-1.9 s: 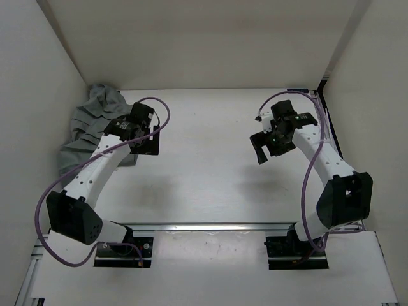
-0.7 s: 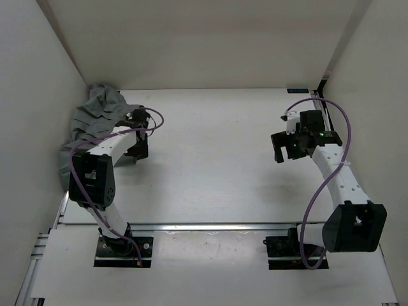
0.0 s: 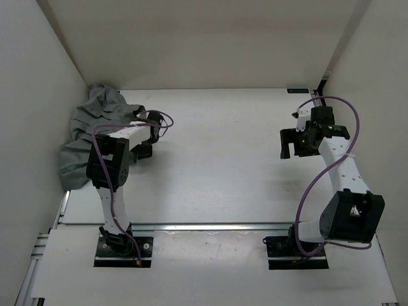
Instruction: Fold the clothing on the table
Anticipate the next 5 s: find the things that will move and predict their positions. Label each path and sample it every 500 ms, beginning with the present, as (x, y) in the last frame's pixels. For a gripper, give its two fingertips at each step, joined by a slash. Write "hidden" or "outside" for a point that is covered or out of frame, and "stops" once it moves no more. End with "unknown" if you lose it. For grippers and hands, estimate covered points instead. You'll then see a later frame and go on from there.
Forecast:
grey pleated skirt: (96, 135) (96, 135) (95, 136) (100, 140) (104, 143) (107, 146) (107, 147) (126, 148) (182, 162) (185, 156) (184, 154)
robot's left gripper: (122, 156)/(138, 158) (120, 156)/(135, 157) (120, 151)/(129, 151) (130, 157)/(130, 157) (200, 171)/(200, 171) (138, 155)/(158, 157) (142, 156)/(161, 158) (170, 162)/(170, 162) (187, 206)/(188, 207) (153, 181)/(172, 185) (141, 160)/(160, 172)
robot's right gripper: (282, 157)/(303, 154) (283, 159)/(305, 156) (285, 156)/(307, 153) (286, 156)/(308, 153) (282, 151)/(304, 148) (275, 150)/(296, 147) (275, 150)/(297, 145) (276, 150)/(298, 145) (272, 154)/(293, 149) (245, 183)/(258, 167) (243, 176)/(256, 161)

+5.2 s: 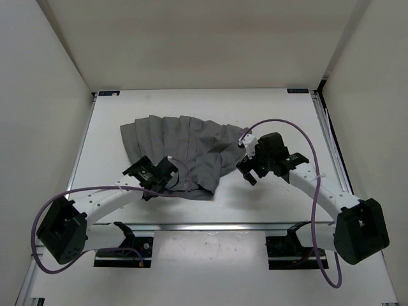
grey pleated skirt: (184, 154) (184, 154) (184, 154) (184, 154) (185, 154) (188, 153) (191, 152) (191, 152) (192, 153) (191, 154) (188, 149)
robot's left gripper: (125, 172)/(139, 187) (139, 165)/(153, 182) (144, 179)/(157, 195) (138, 179)/(152, 195) (140, 174)/(153, 189) (147, 176)/(147, 176) (194, 157)/(194, 157) (178, 161)/(178, 161) (158, 168)/(158, 168) (152, 168)/(152, 168) (149, 172)/(149, 172)
robot's right gripper: (245, 177)/(258, 161) (249, 174)/(263, 158) (251, 173)/(265, 158) (252, 174)/(266, 158) (251, 173)/(266, 157) (248, 170)/(261, 154) (248, 176)/(260, 161) (231, 195)/(242, 179) (212, 198)/(225, 182) (217, 193)/(232, 180) (228, 178)/(229, 178)

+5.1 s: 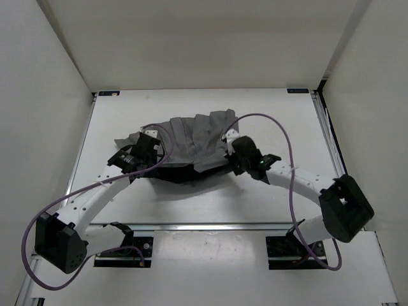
grey pleated skirt: (187, 148) (196, 137) (204, 125) (213, 114) (213, 131) (213, 150) (212, 163) (212, 163) (212, 163) (213, 163) (214, 160)
robot's left gripper: (150, 172)/(150, 172) (169, 164)/(169, 164) (185, 100)/(185, 100) (180, 110)/(180, 110) (149, 177)/(170, 182) (155, 171)/(166, 173) (143, 162)/(163, 162) (146, 158)/(165, 154) (155, 151)/(172, 147) (157, 152)/(167, 150) (158, 152)/(158, 152)
robot's right gripper: (234, 165)/(234, 165) (243, 145)/(243, 145) (247, 108)/(247, 108) (249, 122)/(249, 122) (260, 185)/(276, 175) (262, 173)/(278, 162) (261, 149)/(274, 150) (260, 140)/(272, 144) (256, 132)/(267, 136) (251, 133)/(255, 135) (267, 136)/(267, 136)

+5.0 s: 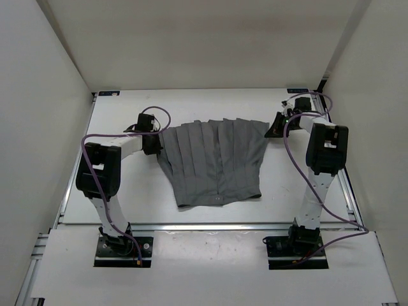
grey pleated skirt: (214, 160) (214, 158) (210, 159) (210, 159) (210, 159) (210, 159) (209, 161) (206, 170) (207, 177) (208, 173) (208, 161)
robot's left gripper: (159, 152)/(159, 152) (151, 155)/(151, 155) (135, 149)/(154, 143) (159, 192)/(177, 188) (164, 195)/(180, 189) (174, 193)/(186, 187) (177, 191)/(177, 191) (169, 196)/(169, 196) (171, 197)/(171, 197) (170, 187)/(170, 187) (165, 167)/(165, 167)
robot's right gripper: (265, 136)/(265, 136) (276, 140)/(276, 140) (273, 129)/(289, 135) (257, 171)/(271, 176) (254, 181)/(268, 184) (251, 187)/(257, 188) (255, 186)/(255, 186) (256, 188)/(256, 188) (263, 185)/(263, 185) (262, 179)/(262, 179) (258, 163)/(258, 163)

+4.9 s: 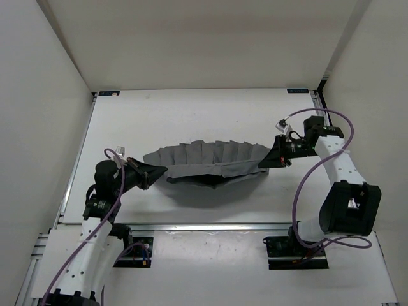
grey pleated skirt: (208, 163) (209, 152) (205, 146) (202, 145) (198, 145) stops
robot's left gripper: (165, 168)/(165, 168) (167, 154)/(167, 154) (151, 127)/(157, 111) (170, 143)/(186, 137) (160, 143)/(176, 138) (150, 129)/(166, 123) (156, 129)/(171, 124) (149, 131)/(165, 127) (152, 135)/(166, 131) (158, 131)/(170, 128) (165, 128)/(166, 128)
robot's right gripper: (259, 165)/(259, 165) (253, 138)/(253, 138) (254, 116)/(266, 120) (240, 126)/(251, 123) (239, 134)/(248, 130) (230, 125)/(238, 123) (224, 118)/(231, 120) (218, 121)/(224, 123) (213, 123)/(219, 125) (214, 125)/(218, 126) (216, 125)/(217, 125)

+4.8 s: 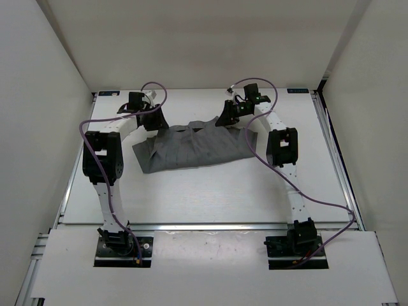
grey pleated skirt: (195, 145) (200, 145) (205, 146) (209, 156) (213, 166) (215, 171) (216, 171) (219, 170) (221, 169) (221, 169) (213, 167)
robot's left gripper: (162, 128)/(169, 126) (163, 130)/(163, 130) (173, 129)/(173, 129) (183, 144)/(183, 144) (181, 163)/(181, 163) (173, 156)/(173, 156) (174, 158)/(174, 158) (171, 156)/(176, 153) (165, 141)/(181, 136) (183, 161)/(199, 160) (180, 162)/(180, 162)
robot's right gripper: (215, 125)/(217, 126) (218, 125)/(218, 125) (235, 114)/(235, 114) (257, 130)/(257, 130) (262, 160)/(262, 160) (255, 152)/(255, 152) (251, 153)/(251, 153) (252, 151)/(253, 151) (266, 129)/(275, 129) (258, 145)/(259, 145) (250, 147)/(250, 147)

